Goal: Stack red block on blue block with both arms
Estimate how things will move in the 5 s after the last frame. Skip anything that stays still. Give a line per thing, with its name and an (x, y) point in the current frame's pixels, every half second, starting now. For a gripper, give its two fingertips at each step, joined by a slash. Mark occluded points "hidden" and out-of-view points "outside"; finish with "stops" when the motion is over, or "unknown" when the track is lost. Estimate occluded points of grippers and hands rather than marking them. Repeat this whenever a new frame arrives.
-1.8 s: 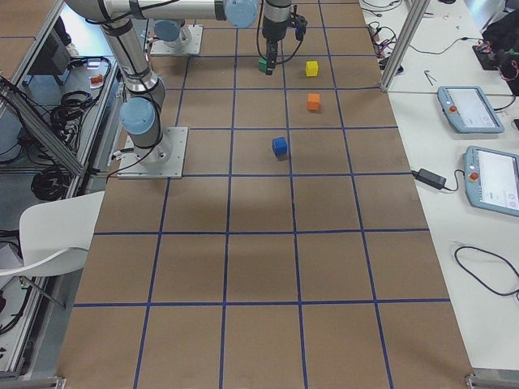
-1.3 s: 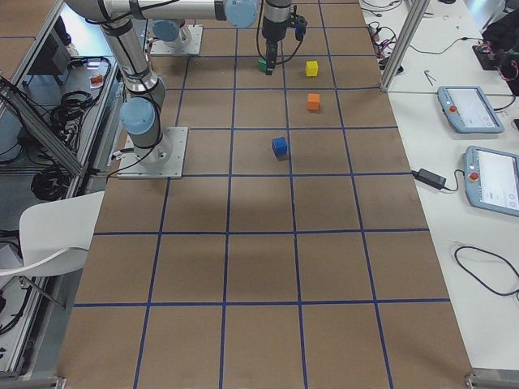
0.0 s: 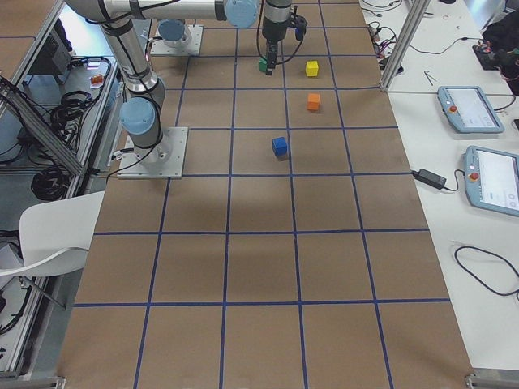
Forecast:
robot's left gripper: outside (276, 4)/(276, 12) (269, 20)/(270, 29) (267, 24)/(268, 33) (268, 25)/(268, 30) (284, 25)/(283, 31) (289, 50)/(287, 57) (284, 72)/(283, 78) (279, 80)/(279, 88) (287, 56)/(287, 68) (286, 8)/(286, 19)

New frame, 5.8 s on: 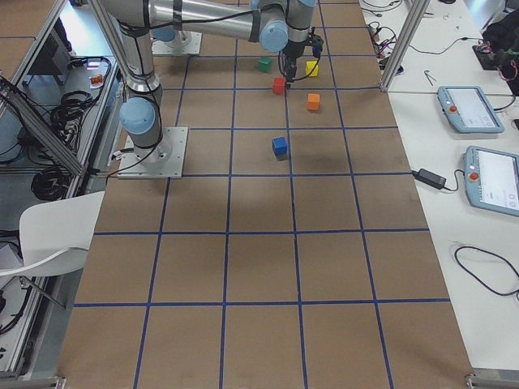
red block: (279, 85) (279, 85) (279, 85) (279, 85) (279, 85) (279, 85) (280, 86) (283, 87) (289, 89) (289, 101) (284, 124)
robot's right gripper: (287, 72)/(288, 87) (291, 67)/(292, 81) (289, 67)/(290, 81) (282, 72)/(283, 86) (277, 77)/(277, 91) (275, 72)/(274, 87) (276, 78)/(276, 88) (280, 78)/(280, 87) (287, 77)/(287, 86) (287, 97)/(288, 106) (279, 120)/(282, 131)

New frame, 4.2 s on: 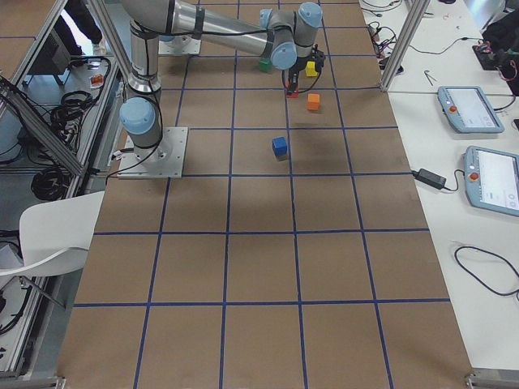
red block: (292, 90) (287, 112) (283, 130) (282, 136) stops
robot's right gripper: (289, 84)/(289, 93) (283, 109)/(285, 120) (277, 127)/(281, 138) (278, 133)/(282, 143) (278, 133)/(282, 143) (278, 133)/(281, 144) (277, 134)/(281, 145) (277, 129)/(283, 146) (283, 119)/(288, 137) (283, 85)/(287, 103) (278, 62)/(280, 78)

